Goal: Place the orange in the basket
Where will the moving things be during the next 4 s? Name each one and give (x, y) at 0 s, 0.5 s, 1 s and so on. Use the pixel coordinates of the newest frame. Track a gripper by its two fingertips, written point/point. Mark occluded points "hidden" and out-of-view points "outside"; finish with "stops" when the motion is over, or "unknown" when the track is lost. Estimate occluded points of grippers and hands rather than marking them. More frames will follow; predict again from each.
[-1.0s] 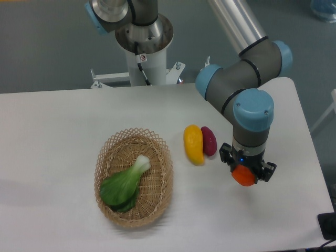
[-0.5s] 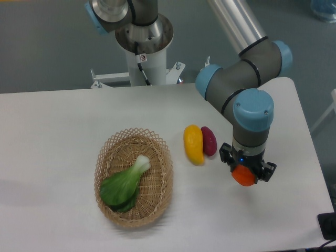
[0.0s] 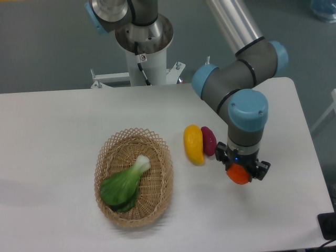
orange: (239, 173) (210, 178) (166, 186) (141, 196) (146, 199) stops
gripper: (254, 180)/(232, 170) (230, 184)/(209, 173) (182, 189)/(163, 177) (142, 206)/(124, 195) (131, 207)/(108, 191) (133, 208)/(109, 192) (179, 205)/(150, 194) (241, 189)/(209, 179) (272, 171)/(242, 158)

